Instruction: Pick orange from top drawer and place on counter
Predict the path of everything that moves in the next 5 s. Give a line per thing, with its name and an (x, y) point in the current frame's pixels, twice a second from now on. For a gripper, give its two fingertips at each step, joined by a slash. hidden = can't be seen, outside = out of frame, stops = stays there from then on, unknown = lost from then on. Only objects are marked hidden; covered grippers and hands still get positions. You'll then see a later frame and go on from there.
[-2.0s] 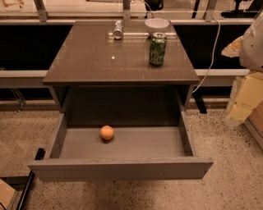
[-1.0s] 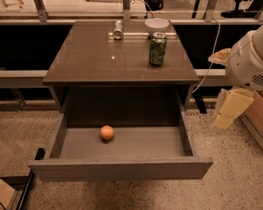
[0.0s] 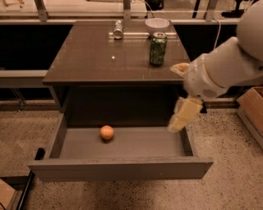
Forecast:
robot gripper: (171, 69)/(171, 130) (145, 75)/(142, 131) (135, 80)/(131, 132) (132, 86)/(126, 136) (125, 98)/(118, 144) (118, 107)/(112, 148) (113, 113)/(106, 151) (107, 117)/(100, 148) (103, 122)/(99, 141) (101, 125)/(99, 137) (101, 126)/(98, 136)

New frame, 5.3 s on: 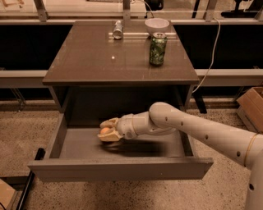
orange: (107, 134) (107, 134) (107, 134) (107, 134) (107, 135) (107, 135) (107, 135) (107, 135) (107, 135) (107, 133) (102, 121)
robot gripper: (100, 126)/(98, 136) (100, 126)/(98, 136) (100, 126)/(98, 136) (101, 125)/(99, 138) (104, 122)/(100, 144) (107, 119)/(101, 150) (107, 121)/(101, 149) (105, 124)/(101, 146) (103, 127)/(100, 142) (102, 126)/(100, 139) (97, 114)/(94, 129)

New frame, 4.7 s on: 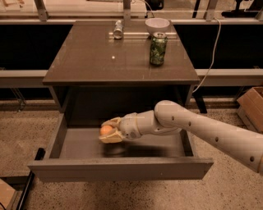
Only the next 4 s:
orange: (107, 132) (100, 115) (85, 81) (80, 75) (91, 76) (104, 69) (115, 64) (118, 60) (121, 56)
robot gripper: (102, 126)/(99, 138) (94, 108)/(92, 124) (78, 74)/(77, 93) (74, 67)/(72, 87) (86, 67)/(81, 86) (100, 59)/(93, 76) (112, 55)/(104, 69) (115, 52)/(108, 64) (119, 48)/(111, 59)

